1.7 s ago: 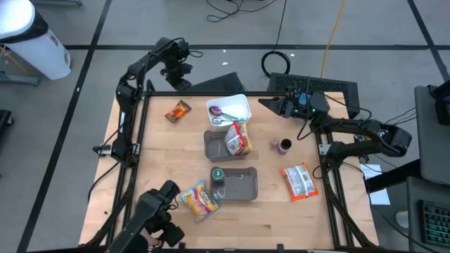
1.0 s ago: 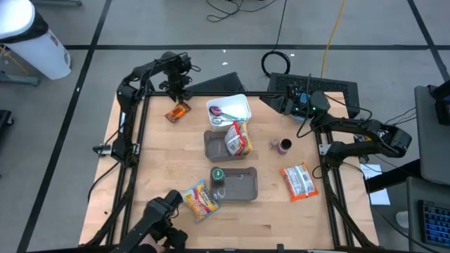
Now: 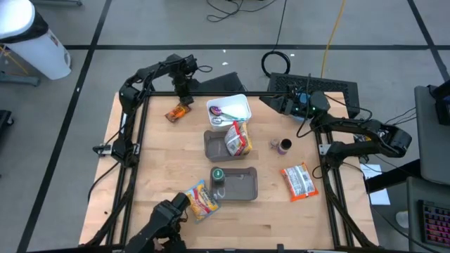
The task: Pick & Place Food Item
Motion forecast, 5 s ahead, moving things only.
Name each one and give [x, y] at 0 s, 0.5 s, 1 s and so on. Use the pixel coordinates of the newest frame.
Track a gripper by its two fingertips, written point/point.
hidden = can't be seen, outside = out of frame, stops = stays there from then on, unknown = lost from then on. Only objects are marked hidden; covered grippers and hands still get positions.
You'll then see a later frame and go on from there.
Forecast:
small orange snack packet: [178, 112] [178, 112] [178, 112] [178, 113] [177, 113] [177, 114] [180, 113] [181, 109] [186, 105] [192, 102] [195, 100]
robot's left gripper: [183, 103]/[186, 107] [190, 97]/[191, 102] [188, 98]/[188, 103] [189, 103]/[189, 108] [185, 104]/[184, 109] [185, 107]/[184, 111] [183, 107]/[183, 108] [185, 102]/[185, 102] [190, 103]/[190, 103] [191, 97]/[191, 97] [193, 99]/[193, 99]
robot's right gripper: [261, 98]/[259, 97] [260, 101]/[258, 101] [259, 105]/[258, 104] [259, 108]/[257, 106] [259, 108]/[257, 107] [259, 110]/[257, 109] [259, 110]/[257, 109] [259, 110]/[257, 109] [259, 113]/[257, 111] [259, 113]/[257, 112] [247, 122]/[247, 118]

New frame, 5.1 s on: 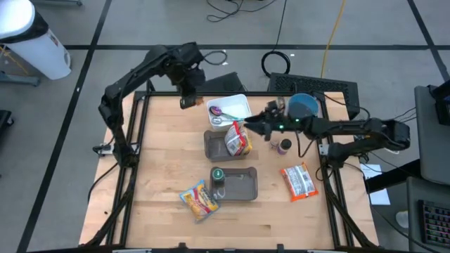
small orange snack packet: [195, 100] [205, 121] [210, 135] [214, 129] [215, 127] [215, 127] [215, 123] [214, 122] [214, 121] [212, 124] [222, 150]
robot's left gripper: [194, 101]/[194, 101] [202, 122]/[202, 122] [209, 125]/[209, 125] [212, 120]/[212, 120] [212, 120]/[212, 120] [212, 119]/[212, 120] [207, 110]/[207, 119] [208, 111]/[207, 117] [207, 116]/[207, 117] [204, 121]/[204, 121] [217, 145]/[217, 145]
robot's right gripper: [244, 124]/[244, 120] [224, 126]/[225, 117] [221, 125]/[222, 116] [216, 125]/[217, 116] [216, 121]/[217, 117] [216, 119]/[216, 119] [216, 118]/[216, 118] [216, 117]/[216, 117] [216, 117]/[216, 117] [229, 114]/[231, 108] [261, 123]/[263, 115]

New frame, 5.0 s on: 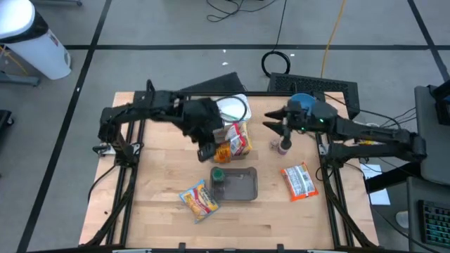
small orange snack packet: [222, 152] [220, 162] [218, 172] [217, 183] [221, 187] [223, 190] stops
robot's left gripper: [217, 147]/[217, 147] [221, 158]/[221, 158] [215, 176]/[215, 176] [216, 186]/[216, 186] [217, 183]/[217, 183] [221, 187]/[221, 187] [222, 185]/[222, 186] [219, 190]/[219, 190] stops
robot's right gripper: [263, 122]/[264, 115] [267, 129]/[266, 122] [265, 125]/[265, 120] [259, 126]/[259, 122] [254, 134]/[254, 130] stops

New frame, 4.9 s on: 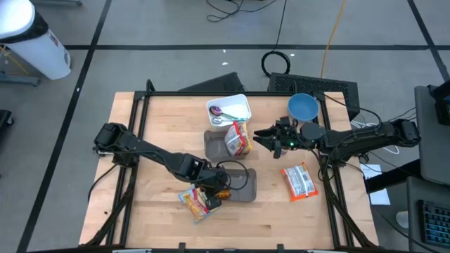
robot's left gripper: [219, 192]/[219, 193] [216, 188]/[216, 189] [216, 185]/[216, 186] [215, 183]/[215, 185] [201, 169]/[201, 170] [203, 168]/[203, 170] [229, 156]/[229, 159] [222, 133]/[222, 139] stops
robot's right gripper: [253, 138]/[254, 133] [253, 138]/[254, 133] [253, 138]/[254, 133] [253, 138]/[254, 134] [253, 138]/[254, 134] [252, 139]/[254, 134] [249, 140]/[250, 136] [249, 137]/[250, 133] [250, 145]/[249, 141] [252, 151]/[250, 147] [254, 157]/[251, 152]

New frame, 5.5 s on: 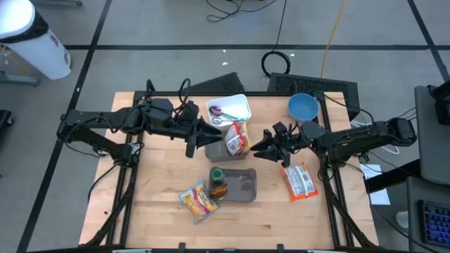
robot's left gripper: [222, 132]/[222, 138] [222, 132]/[222, 138] [222, 128]/[223, 135] [216, 126]/[217, 133] [201, 104]/[204, 114] [199, 112]/[202, 121] [199, 121]/[201, 128] [203, 119]/[204, 126] stops
robot's right gripper: [254, 154]/[250, 149] [251, 144]/[249, 139] [250, 141]/[249, 136] [258, 128]/[259, 121] [286, 113]/[289, 105] [287, 127]/[290, 121] [284, 144]/[287, 138] [280, 146]/[283, 139] [280, 148]/[285, 137] [285, 147]/[292, 136] [282, 149]/[288, 139]

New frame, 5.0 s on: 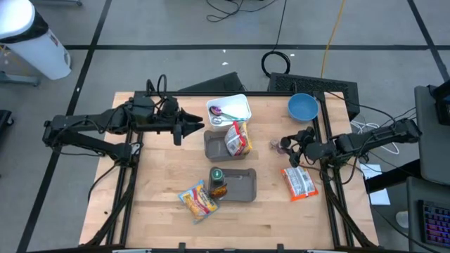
spice jar with black lid: [283, 145] [283, 146] [283, 146] [283, 147] [283, 147] [283, 147] [281, 147] [280, 147] [279, 148] [277, 148] [275, 148]
robot's left gripper: [204, 119]/[205, 125] [204, 119]/[205, 125] [204, 119]/[205, 125] [203, 117]/[205, 122] [203, 117]/[205, 122] [203, 117]/[205, 122] [203, 117]/[205, 123] [203, 117]/[205, 123] [203, 117]/[205, 123] [204, 118]/[206, 123] [212, 127]/[214, 133]
robot's right gripper: [282, 149]/[288, 139] [281, 148]/[287, 139] [281, 149]/[287, 140] [283, 149]/[289, 138] [281, 147]/[287, 137] [281, 148]/[287, 138] [281, 151]/[285, 144] [280, 151]/[284, 143] [280, 151]/[284, 144] [278, 151]/[281, 145] [278, 152]/[279, 149]

